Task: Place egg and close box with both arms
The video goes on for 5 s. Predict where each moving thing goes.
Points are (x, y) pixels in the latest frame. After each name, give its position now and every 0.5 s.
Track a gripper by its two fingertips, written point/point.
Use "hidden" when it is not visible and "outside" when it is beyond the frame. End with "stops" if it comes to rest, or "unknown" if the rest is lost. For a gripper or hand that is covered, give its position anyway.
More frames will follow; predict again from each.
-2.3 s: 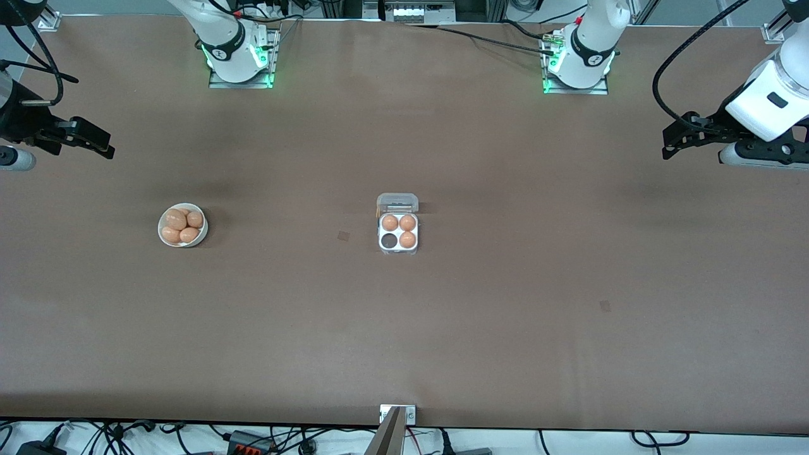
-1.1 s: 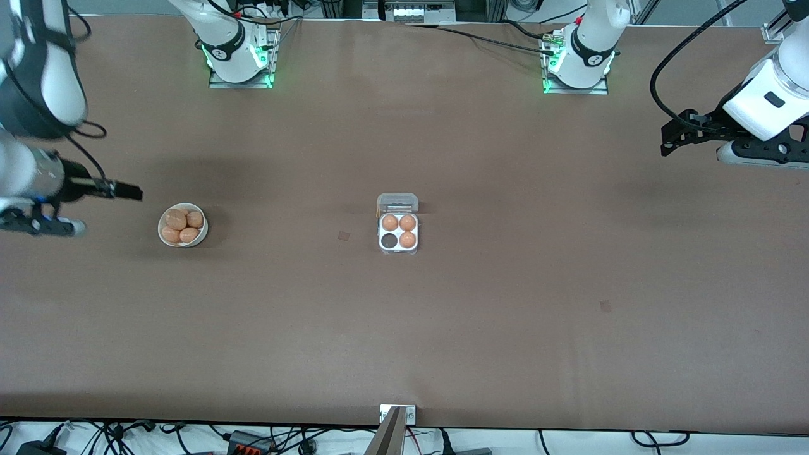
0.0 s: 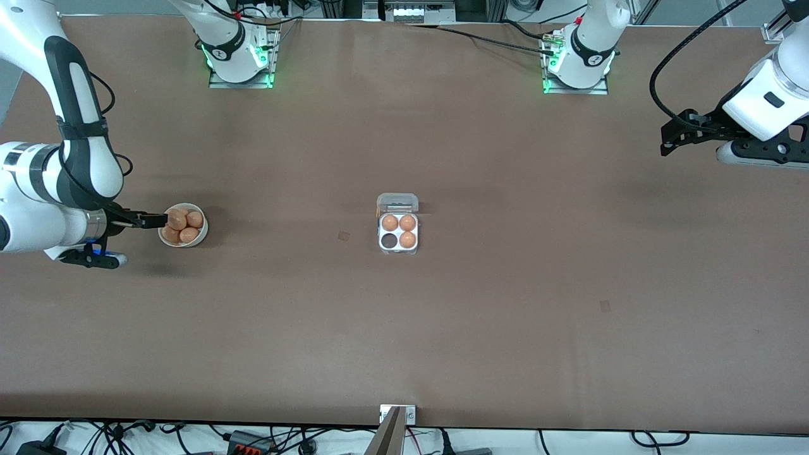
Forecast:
brown egg: (176, 220) (176, 220) (176, 220) (176, 220) (176, 220) (174, 220) (166, 221) (206, 224) hidden (363, 235) (378, 236)
robot's right gripper: (129, 213)/(163, 218) (135, 216)/(170, 220) (135, 216)/(170, 220) (155, 215)/(187, 218) (159, 214)/(186, 218) (166, 216)/(182, 217) (160, 219)/(177, 220) (194, 225)/(213, 223) (286, 233)/(305, 233) (350, 234)/(368, 235) (372, 235)/(388, 237)

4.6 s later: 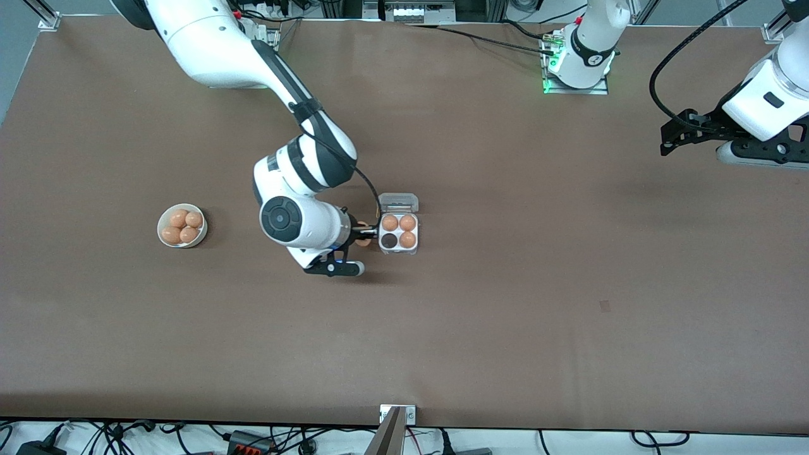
brown egg: (363, 235) (380, 236) (391, 236) stops
robot's left gripper: (664, 151)/(716, 155) (664, 151)/(716, 156) (665, 151)/(717, 155) (666, 149)/(717, 153) (666, 149)/(718, 153) (666, 149)/(718, 153) (669, 149)/(720, 152) (668, 149)/(719, 152) (663, 148)/(714, 153) (665, 152)/(689, 154) (589, 156)/(589, 156)
robot's right gripper: (354, 234)/(371, 235) (372, 235)/(388, 236) (385, 229)/(401, 231) (375, 226)/(406, 231) (339, 226)/(374, 232) (240, 241)/(283, 242) (147, 232)/(196, 232) (77, 231)/(127, 235) (51, 215)/(101, 219) (57, 202)/(107, 204) (61, 181)/(111, 183)

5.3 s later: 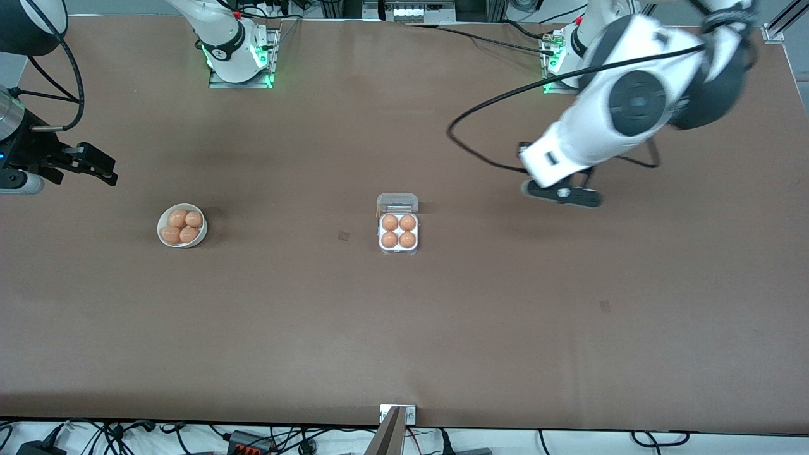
robot's left gripper: (539, 164)/(539, 165) (451, 170)/(451, 170) (403, 179)/(404, 179) (392, 197)/(392, 197) (394, 213)/(395, 213) (438, 212)/(438, 212) (526, 190)/(536, 190) (588, 163)/(633, 168) (656, 149)/(711, 155) (681, 158)/(736, 160) (676, 135)/(731, 136)
robot's right gripper: (62, 180)/(112, 181) (61, 180)/(110, 182) (60, 174)/(110, 176) (59, 171)/(109, 173) (59, 169)/(109, 171) (53, 157)/(104, 159) (51, 156)/(102, 158) (54, 150)/(104, 153) stops

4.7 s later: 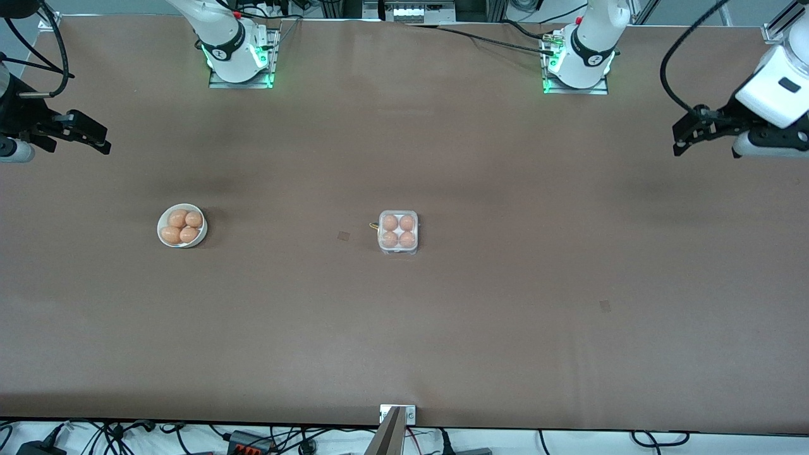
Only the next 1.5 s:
robot's left gripper: (677, 151)/(732, 153) (674, 128)/(727, 130) stops

